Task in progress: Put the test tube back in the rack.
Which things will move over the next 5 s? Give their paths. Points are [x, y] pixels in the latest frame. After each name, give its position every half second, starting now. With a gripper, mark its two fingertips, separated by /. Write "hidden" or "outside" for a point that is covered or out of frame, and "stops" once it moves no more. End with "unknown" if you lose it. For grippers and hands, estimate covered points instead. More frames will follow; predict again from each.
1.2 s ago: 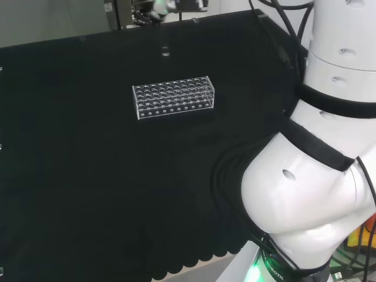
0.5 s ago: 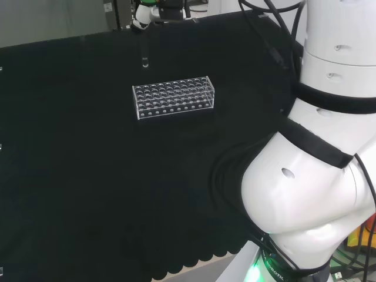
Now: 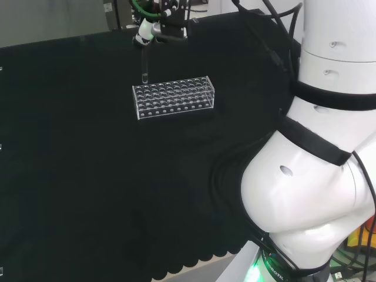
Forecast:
clear glass test tube: [145, 61] [143, 66] [141, 70] [144, 73] [149, 76] [147, 78] [146, 79] [146, 80] [146, 81] [147, 85] [146, 88]
robot gripper: [140, 48]/[147, 43] [138, 54]/[146, 49] [136, 60]/[143, 55] [138, 63]/[146, 58] [143, 65]/[151, 60] [141, 68]/[149, 63] [140, 70]/[148, 65] [140, 71]/[148, 66] [140, 74]/[148, 69] [141, 79]/[149, 74] [140, 82]/[148, 77]

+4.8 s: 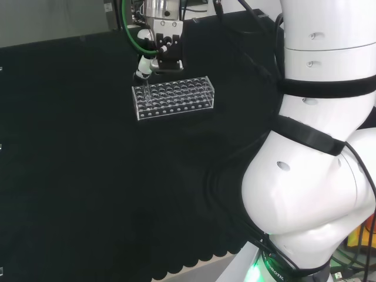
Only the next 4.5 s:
clear glass test tube: [147, 88] [145, 89] [145, 89] [145, 91] [147, 89] [146, 89] [146, 95] stops
robot gripper: [142, 81]/[149, 76] [139, 83]/[146, 78] [137, 84]/[145, 79] [139, 89]/[146, 84] [142, 85]/[150, 80] [140, 84]/[148, 79] [140, 91]/[148, 86] [141, 96]/[148, 90] [133, 95]/[151, 86] [127, 80]/[153, 69]

